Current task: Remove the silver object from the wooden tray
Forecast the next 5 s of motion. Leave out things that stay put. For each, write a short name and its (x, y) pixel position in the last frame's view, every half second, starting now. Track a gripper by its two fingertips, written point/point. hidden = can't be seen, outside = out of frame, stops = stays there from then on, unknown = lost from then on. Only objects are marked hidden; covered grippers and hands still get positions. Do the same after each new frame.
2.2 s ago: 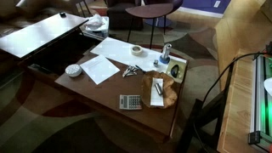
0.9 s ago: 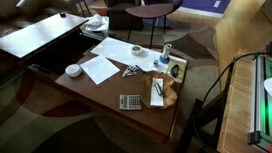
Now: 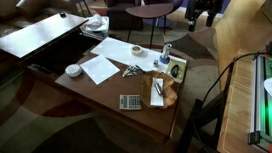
gripper: (208, 26)/(192, 31) (202, 31)/(185, 35) (186, 58)/(169, 58) (185, 68)/(168, 69) (177, 74)/(162, 75) (172, 78)/(159, 82) (171, 80)/(158, 85) (168, 84)/(156, 89) (162, 82)/(150, 86) (161, 80)/(149, 84) (167, 79)/(155, 83)

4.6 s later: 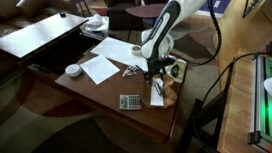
silver metal cylinder: (159, 89) (159, 89) (159, 89) (159, 89) (159, 89) (159, 89) (158, 88) (148, 81) (140, 72) (132, 64) (126, 57)
gripper: (162, 80)/(151, 84) (167, 79)/(155, 83) (165, 82)/(153, 85) (162, 81)/(152, 82) (163, 83)/(154, 85) (162, 86)/(156, 87) (161, 86)/(156, 87) (149, 79)/(145, 79) (138, 71)/(134, 71) (136, 68)/(132, 68) (128, 50)/(124, 50)

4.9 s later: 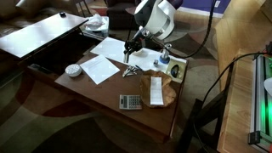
silver metal cylinder: (126, 57) (124, 56) (122, 56) (123, 62) (125, 68) (129, 74) (131, 77) (131, 78) (132, 81) (132, 84) (130, 83)
gripper: (129, 55)/(125, 54) (130, 53)/(127, 53) (122, 52)/(120, 53) (125, 57)/(124, 60) (125, 62)/(125, 65) (129, 71)/(130, 75) (130, 72)/(130, 76) (130, 72)/(131, 76) (131, 76)/(132, 81) (131, 81)/(132, 85) (129, 80)/(129, 83)

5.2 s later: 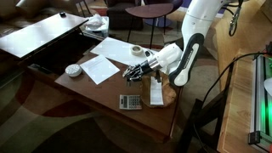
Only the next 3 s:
silver metal cylinder: (129, 81) (128, 78) (130, 79) (133, 83) (136, 86) stops
gripper: (128, 77)/(128, 81) (128, 74)/(128, 77) (130, 76)/(130, 80) (133, 80)/(133, 84) (135, 82)/(134, 85) (135, 82)/(134, 85) (136, 79)/(135, 87)

